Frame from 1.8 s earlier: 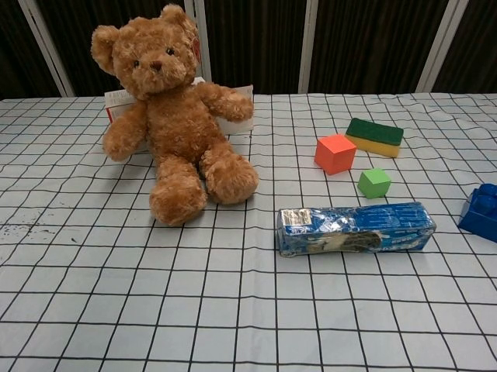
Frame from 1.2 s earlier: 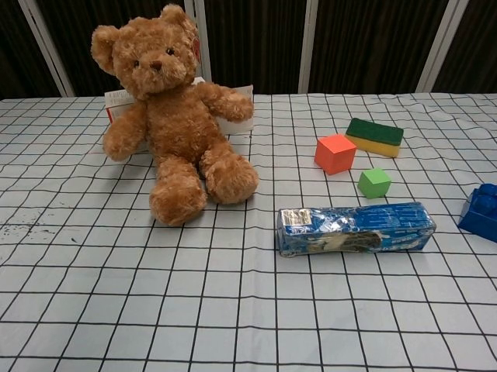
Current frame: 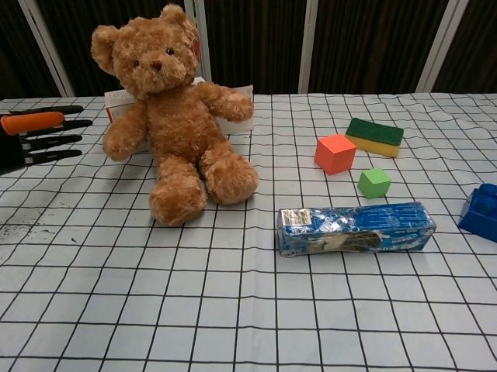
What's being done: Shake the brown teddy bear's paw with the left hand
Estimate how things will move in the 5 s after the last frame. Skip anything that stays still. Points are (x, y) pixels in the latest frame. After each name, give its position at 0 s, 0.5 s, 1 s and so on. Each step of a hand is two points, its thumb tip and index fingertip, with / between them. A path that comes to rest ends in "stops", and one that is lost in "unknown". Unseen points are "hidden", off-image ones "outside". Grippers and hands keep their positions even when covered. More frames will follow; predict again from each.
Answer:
left robot hand: (64, 118)/(83, 109) (80, 122)/(88, 120) (100, 130)/(105, 127) (111, 130)/(111, 124) (109, 131)/(102, 120) (112, 135)/(101, 123) (118, 140)/(106, 127) (122, 144)/(110, 132) (123, 145)/(113, 135) (119, 138)/(111, 128) (115, 132)/(107, 122)

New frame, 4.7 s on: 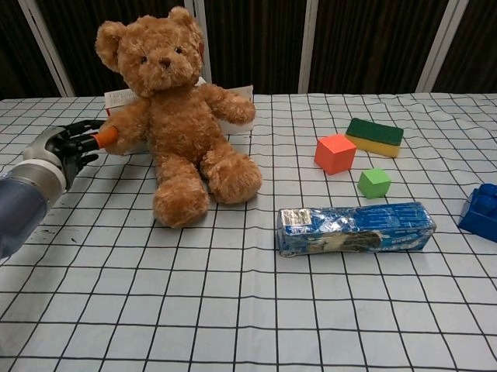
brown teddy bear: (178, 119) (174, 123) (177, 123) (173, 125) (173, 124) (171, 125) (171, 126) (168, 126) (172, 125) (166, 126) (160, 126)
left robot hand: (117, 133)/(109, 124) (113, 131)/(105, 121) (116, 127)/(108, 116) (111, 131)/(104, 120) (112, 129)/(105, 116) (110, 131)/(103, 119) (112, 132)/(106, 120) (110, 136)/(103, 123) (119, 131)/(99, 108) (61, 108)/(42, 88) (16, 91)/(0, 75)

